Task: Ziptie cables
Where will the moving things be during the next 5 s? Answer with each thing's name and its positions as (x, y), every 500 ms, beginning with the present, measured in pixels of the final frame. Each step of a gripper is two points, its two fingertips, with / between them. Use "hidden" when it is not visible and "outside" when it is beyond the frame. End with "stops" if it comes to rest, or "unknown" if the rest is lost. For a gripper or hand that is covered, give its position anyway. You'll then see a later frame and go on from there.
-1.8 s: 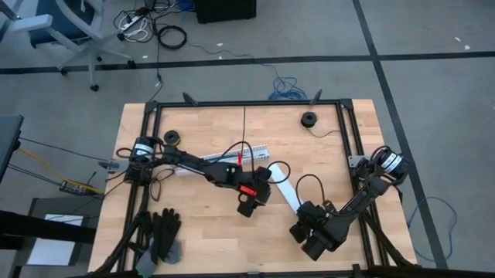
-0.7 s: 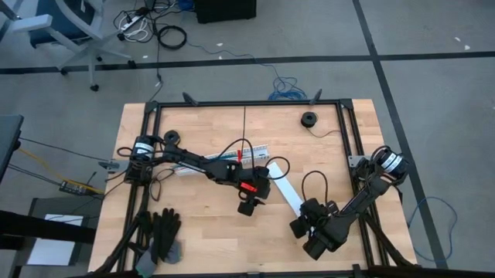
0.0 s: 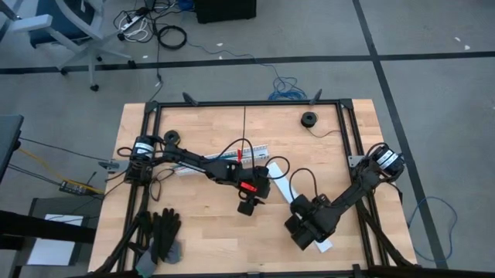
white duct cover strip: (299, 205) (299, 205) (297, 206) (298, 205) (300, 198) (303, 178) (305, 158) (306, 149) (307, 146) (308, 145) (314, 139)
robot's left gripper: (268, 194)/(265, 202) (267, 194)/(264, 202) (267, 194)/(264, 202) (267, 194)/(264, 202) (264, 195)/(261, 203) (265, 175)/(263, 183) (264, 164)/(262, 172) (263, 153)/(263, 160) (264, 143)/(265, 150) (266, 140)/(268, 147) (266, 140)/(269, 146)
robot's right gripper: (295, 216)/(309, 204) (294, 216)/(307, 207) (297, 214)/(305, 208) (298, 213)/(306, 207) (299, 208)/(307, 202) (305, 189)/(313, 181) (306, 172)/(313, 163) (309, 156)/(314, 147) (311, 154)/(314, 145) (314, 151)/(314, 141) (320, 145)/(320, 134)

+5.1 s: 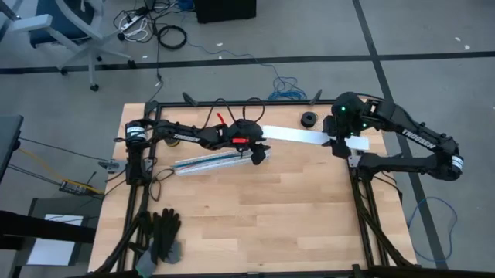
white duct cover strip: (316, 137) (319, 144) (318, 143) (317, 141) (317, 140) (316, 140) (316, 140) (317, 141) (317, 143) (311, 144) (305, 147)
white slotted duct with cables: (221, 160) (221, 160) (221, 160) (221, 160) (221, 160) (221, 160) (221, 160) (221, 160) (218, 158) (212, 156) (211, 156)
black zip tie: (244, 131) (244, 131) (244, 131) (244, 131) (244, 131) (244, 132) (243, 132) (239, 133) (234, 133) (229, 131) (228, 131)
robot's left gripper: (266, 140)/(269, 146) (259, 146)/(262, 153) (261, 150)/(262, 157) (262, 150)/(264, 158) (254, 145)/(256, 156) (254, 147)/(255, 159) (252, 148)/(254, 160) (248, 153)/(249, 161) (246, 151)/(246, 154) (238, 149)/(238, 151) (238, 149)/(238, 152)
robot's right gripper: (322, 145)/(322, 134) (325, 151)/(325, 141) (324, 150)/(325, 140) (323, 148)/(323, 138) (322, 146)/(323, 136) (321, 146)/(322, 136) (320, 147)/(321, 137) (322, 147)/(323, 138) (322, 149)/(322, 139) (318, 150)/(317, 141) (312, 154)/(310, 144)

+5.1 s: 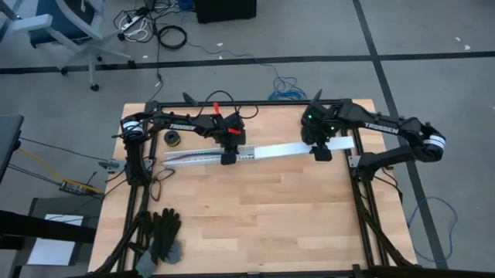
white duct cover strip: (304, 148) (302, 147) (300, 146) (300, 147) (301, 147) (301, 149) (300, 148) (302, 146) (300, 144) (302, 138) (305, 131)
robot's left gripper: (238, 150)/(238, 152) (239, 150)/(239, 152) (240, 150)/(240, 152) (240, 150)/(240, 152) (241, 149)/(241, 151) (241, 149)/(241, 151) (241, 148)/(241, 150) (243, 147)/(243, 149) (244, 143)/(245, 150) (251, 139)/(252, 147) (257, 144)/(258, 152)
robot's right gripper: (310, 152)/(308, 143) (305, 150)/(304, 141) (306, 152)/(304, 142) (306, 152)/(304, 143) (307, 151)/(306, 141) (307, 155)/(305, 146) (306, 151)/(304, 142) (307, 151)/(306, 142) (305, 149)/(304, 139) (307, 144)/(307, 134) (311, 135)/(312, 125)

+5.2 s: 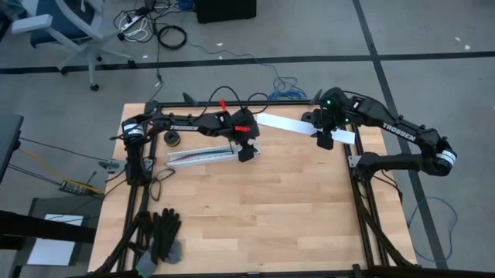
white duct cover strip: (306, 128) (308, 130) (309, 135) (308, 141) (305, 142) (303, 144) stops
robot's right gripper: (311, 135)/(312, 125) (315, 137)/(316, 127) (315, 141)/(315, 131) (314, 146)/(313, 137) (312, 148)/(311, 140) (309, 147)/(307, 138) stops

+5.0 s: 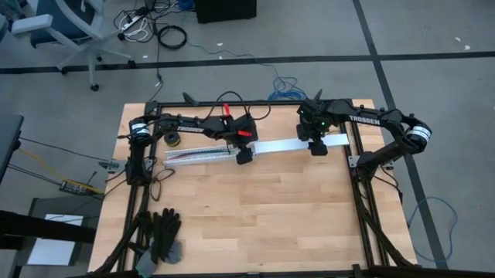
white slotted duct with cables: (211, 154) (212, 154) (212, 154) (213, 154) (213, 154) (213, 155) (213, 158) (217, 154) (219, 155) stops
black zip tie: (227, 130) (227, 129) (228, 129) (230, 130) (234, 130) (237, 130) (237, 134) (235, 128) (237, 129) (239, 129) (243, 131)
robot's left gripper: (250, 143)/(252, 153) (251, 139)/(253, 151) (250, 139)/(253, 151) (251, 140)/(254, 151) (251, 139)/(254, 151) (251, 141)/(254, 154) (250, 145)/(253, 160) (251, 138)/(257, 152) (254, 139)/(260, 153) stops
robot's right gripper: (307, 148)/(305, 139) (307, 148)/(305, 139) (307, 148)/(305, 139) (303, 148)/(302, 138) (302, 149)/(301, 139) (283, 148)/(283, 138) (277, 147)/(276, 138) (272, 149)/(272, 141) (261, 159)/(261, 151) stops

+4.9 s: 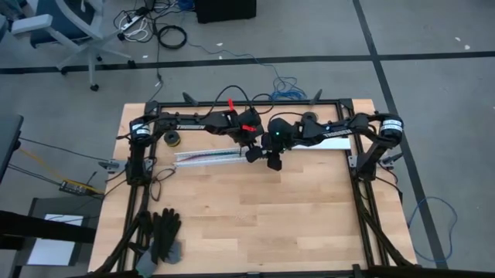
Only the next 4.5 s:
robot's left gripper: (256, 142)/(262, 155) (254, 135)/(259, 150) (251, 141)/(258, 156) (259, 147)/(269, 160) (238, 153)/(252, 162) (214, 166)/(228, 176) (198, 168)/(213, 176) (200, 165)/(212, 176) (198, 167)/(206, 181) (182, 155)/(193, 167)
robot's right gripper: (260, 157)/(261, 151) (275, 151)/(275, 145) (290, 155)/(291, 150) (290, 159)/(291, 153) (292, 160)/(293, 155) (292, 160)/(293, 155) (289, 156)/(291, 151) (288, 156)/(290, 152) (288, 153)/(290, 149) (287, 151)/(290, 147)

